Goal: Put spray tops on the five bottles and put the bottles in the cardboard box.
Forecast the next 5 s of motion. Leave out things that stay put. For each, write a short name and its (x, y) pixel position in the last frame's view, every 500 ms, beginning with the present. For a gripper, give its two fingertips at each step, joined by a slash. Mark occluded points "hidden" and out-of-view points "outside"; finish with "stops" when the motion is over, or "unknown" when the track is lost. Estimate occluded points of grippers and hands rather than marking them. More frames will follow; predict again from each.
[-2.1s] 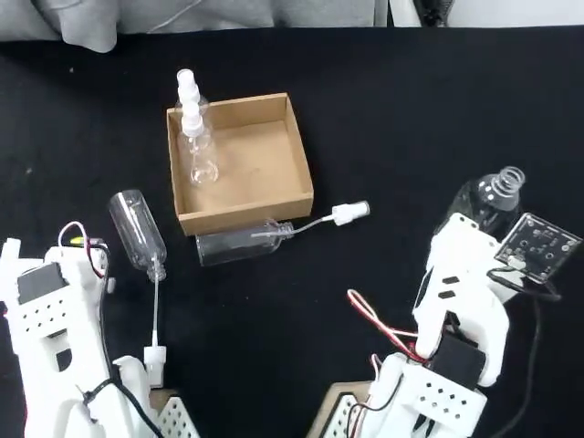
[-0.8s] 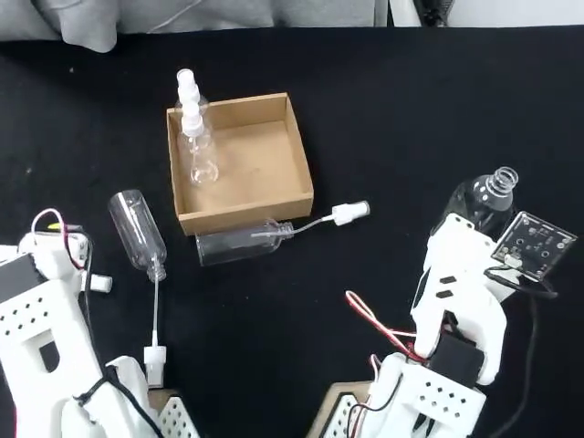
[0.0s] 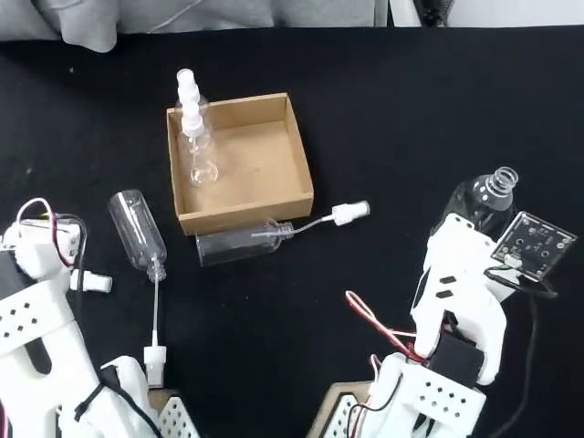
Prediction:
left gripper: (67, 218)/(66, 226) (64, 212)/(63, 219) (69, 207)/(68, 205) (84, 222)/(81, 199) (88, 257)/(91, 223) (86, 277)/(96, 246) (82, 288)/(98, 264) (89, 292)/(104, 271) (97, 297)/(109, 276) (102, 298)/(111, 284) (105, 297)/(111, 287)

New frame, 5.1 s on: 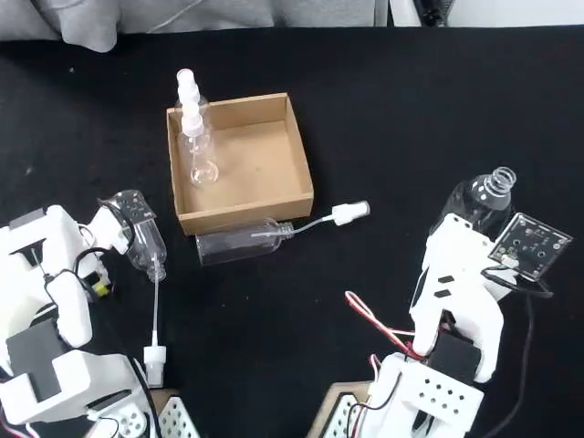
clear plastic bottle: (478, 203) (476, 202) (468, 199) (468, 199) (462, 198) (458, 198) (458, 198) (446, 196) (425, 196) (403, 196) (376, 201)
white spray top with tube: (77, 283) (69, 276) (78, 262) (79, 259) (78, 235) (73, 206) (86, 203) (87, 209) (99, 205) (111, 201) (118, 196)
left gripper: (105, 297)/(111, 287) (103, 270)/(107, 260) (113, 237)/(112, 228) (110, 222)/(104, 216) (98, 191)/(88, 190) (83, 155)/(70, 162) (87, 141)/(72, 152) (78, 147)/(66, 161) (85, 150)/(74, 165) (91, 154)/(82, 170) (92, 157)/(86, 173)
right gripper: (459, 183)/(506, 201) (457, 183)/(505, 200) (448, 181)/(496, 196) (448, 181)/(496, 196) (441, 181)/(490, 195) (437, 181)/(486, 194) (437, 181)/(486, 194) (423, 180)/(474, 192) (401, 183)/(451, 189) (378, 185)/(429, 187) (350, 194)/(401, 188)

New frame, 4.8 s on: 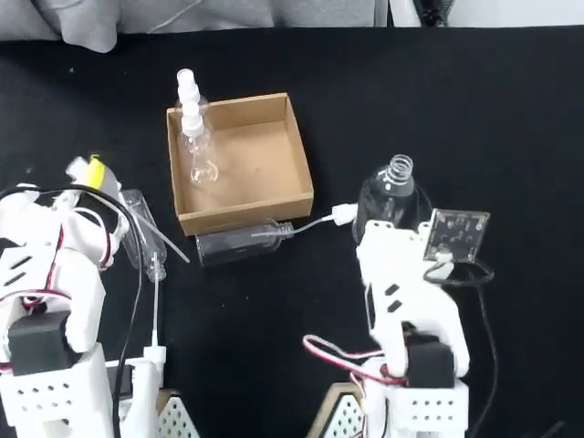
clear plastic bottle: (391, 196) (355, 209) (329, 219) (317, 226) (305, 234) (298, 239) (295, 243) (291, 248) stops
white spray top with tube: (118, 199) (117, 192) (119, 188) (126, 188) (133, 187) (146, 188) (165, 191) (172, 194) (169, 195) (158, 191) (158, 189)
left gripper: (95, 156)/(87, 172) (89, 157)/(86, 175) (88, 158)/(88, 176) (94, 160)/(94, 177) (101, 161)/(101, 178) (115, 161)/(114, 178) (136, 161)/(133, 178) (144, 163)/(141, 180) (142, 165)/(138, 181) (130, 163)/(127, 179) (131, 160)/(128, 177)
right gripper: (364, 187)/(416, 185) (330, 204)/(380, 191) (305, 218)/(352, 198) (294, 227)/(339, 205) (282, 236)/(325, 211) (276, 242)/(316, 215) (272, 247)/(310, 217) (266, 253)/(302, 221) stops

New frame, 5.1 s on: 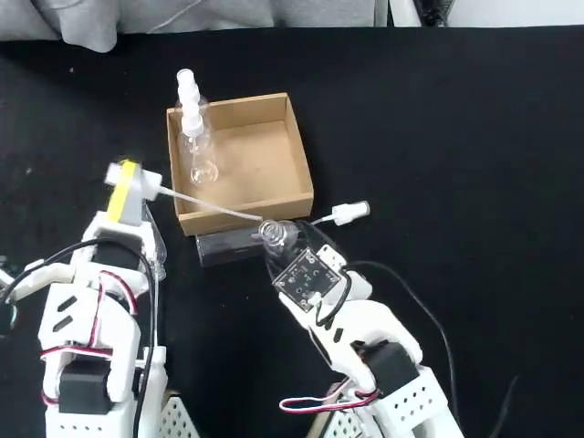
white spray top with tube: (160, 190) (175, 197) (181, 202) (192, 208) (209, 217) (226, 225) (244, 234) (248, 237) (251, 240) (254, 241) (266, 243)
left gripper: (132, 161)/(130, 177) (150, 166)/(146, 182) (156, 170)/(151, 185) (172, 176)/(165, 191) (192, 184)/(184, 197) (212, 192)/(203, 204) (232, 200)/(222, 211) (238, 203)/(224, 213) (244, 206)/(225, 214) (249, 208)/(228, 216) (269, 216)/(239, 222)
right gripper: (266, 253)/(302, 221) (266, 253)/(302, 221) (265, 253)/(300, 221) (263, 255)/(297, 222) (261, 257)/(295, 224) (259, 259)/(293, 226) (257, 262)/(290, 228) stops

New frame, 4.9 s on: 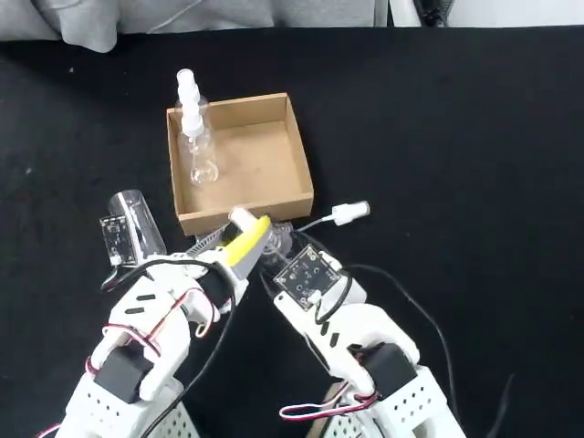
clear plastic bottle: (284, 252) (284, 251) (283, 248) (280, 241) (280, 239) (281, 238) (281, 237) (279, 237) (278, 235) (283, 234) (287, 231)
white spray top with tube: (266, 243) (266, 242) (267, 230) (265, 222) (269, 221) (273, 221) (278, 223) (278, 229) (278, 230) (283, 228) (292, 224)
left gripper: (269, 216)/(239, 222) (266, 214)/(237, 221) (238, 193)/(210, 208) (216, 181)/(187, 201) (227, 188)/(197, 204) (246, 198)/(215, 208) (262, 208)/(230, 212) (266, 212)/(237, 213) (225, 206)/(218, 207) (159, 196)/(151, 197) (128, 208)/(120, 210)
right gripper: (259, 264)/(293, 231) (259, 263)/(293, 230) (255, 253)/(292, 220) (252, 243)/(290, 211) (253, 242)/(291, 209) (254, 243)/(292, 210) (255, 244)/(294, 210) (255, 248)/(293, 213) (254, 245)/(293, 211) (260, 241)/(299, 212) (263, 237)/(306, 213)

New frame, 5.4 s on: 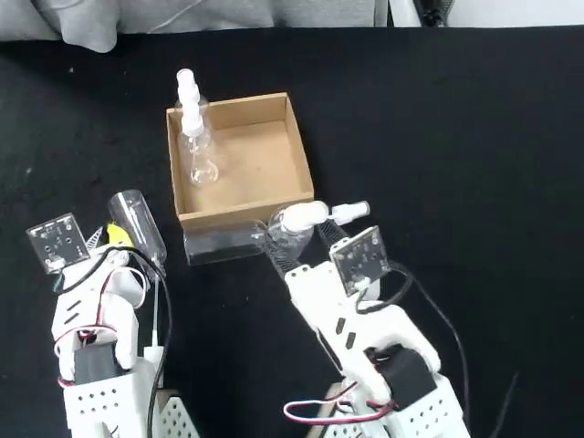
clear plastic bottle: (290, 229) (291, 208) (282, 173) (241, 166) (220, 165) (208, 164) (203, 168) (204, 172) (205, 176) (202, 181) (202, 183)
white spray top with tube: (300, 220) (307, 205) (297, 169) (248, 151) (226, 149) (212, 148) (205, 153) (205, 158) (205, 161) (201, 166) (200, 167)
left gripper: (110, 223)/(104, 225) (107, 218)/(100, 221) (105, 217)/(97, 221) (95, 206)/(86, 210) stops
right gripper: (265, 233)/(312, 213) (266, 213)/(315, 185) (255, 178)/(306, 154) (214, 166)/(266, 144) (195, 168)/(244, 147) (184, 168)/(231, 148) (180, 174)/(226, 153) (182, 179)/(226, 159) (185, 181)/(228, 162) (183, 186)/(225, 166) (186, 194)/(224, 168)

